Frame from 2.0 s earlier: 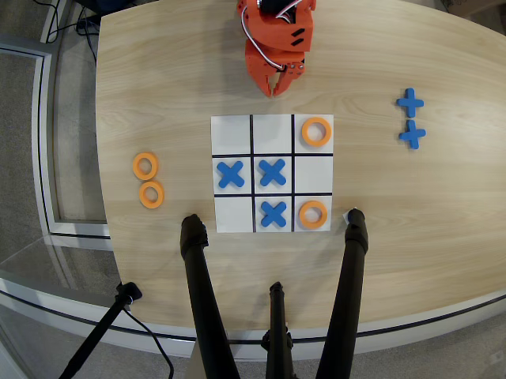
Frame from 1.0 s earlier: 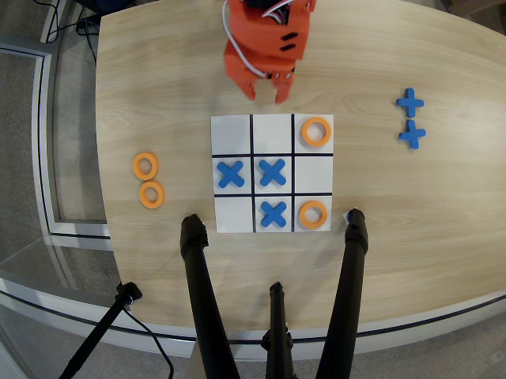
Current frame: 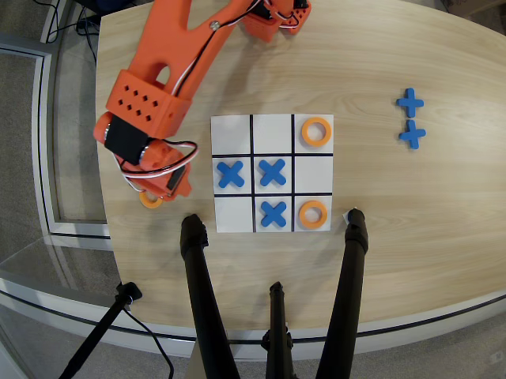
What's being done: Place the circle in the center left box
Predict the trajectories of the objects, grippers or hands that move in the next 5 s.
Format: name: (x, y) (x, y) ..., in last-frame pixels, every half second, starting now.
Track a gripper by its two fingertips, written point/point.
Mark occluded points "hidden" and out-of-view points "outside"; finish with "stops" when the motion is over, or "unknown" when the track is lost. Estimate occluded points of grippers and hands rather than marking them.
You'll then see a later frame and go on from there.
gripper: (164, 177)/(186, 191) (151, 175)/(174, 189) (151, 162)/(175, 176) (152, 164)/(175, 178) (150, 164)/(173, 178) (153, 161)/(176, 174) (155, 159)/(178, 173) (165, 154)/(165, 154) (179, 189)/(180, 189) (276, 183)/(276, 183) (206, 190)/(206, 190)

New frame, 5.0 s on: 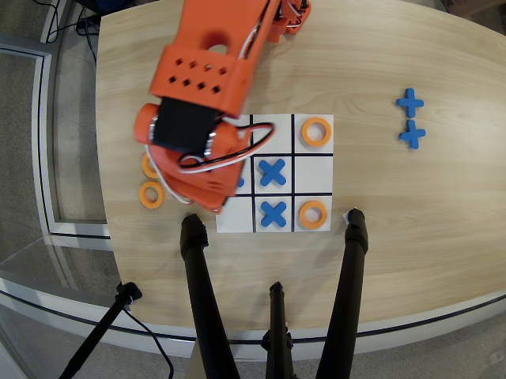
gripper: (206, 190)/(206, 190) (151, 167)/(181, 182) (150, 154)/(177, 169) (165, 156)/(190, 171) (163, 160)/(180, 170) (173, 166)/(174, 166) (272, 168)/(272, 168) (314, 155)/(314, 155) (289, 155)/(289, 155) (198, 164)/(232, 181) (152, 173)/(181, 192)

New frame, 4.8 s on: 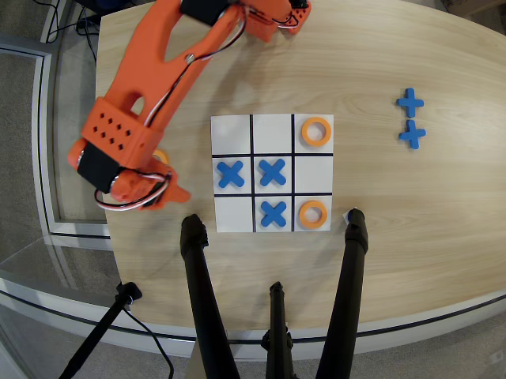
orange ring: (155, 163) (157, 162) (157, 161) (158, 160) (158, 160) (157, 161) hidden (295, 148) (332, 152) (327, 169) (316, 173)
gripper: (155, 176)/(188, 196) (156, 166)/(184, 185) (162, 158)/(190, 177) (161, 160)/(187, 179) (166, 165)/(178, 173) (170, 160)/(172, 162) (179, 162)/(182, 163) (274, 156)/(278, 156) (341, 153)/(344, 153) (341, 170)/(344, 170) (324, 176)/(327, 176)

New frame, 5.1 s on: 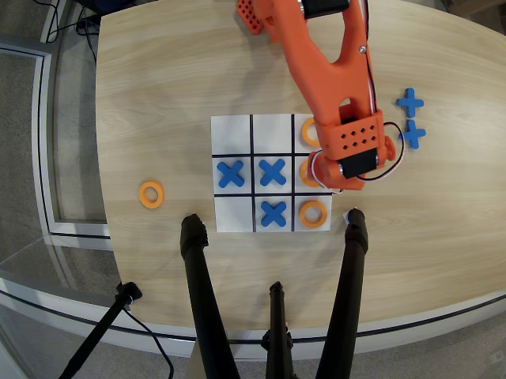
gripper: (324, 174)/(327, 174) (322, 175)/(325, 175) (323, 174)/(326, 175) (322, 183)/(337, 185) (314, 183)/(332, 185) (294, 110)/(304, 109) (285, 97)/(287, 97) (234, 81)/(234, 81) (200, 13)/(200, 13) stops

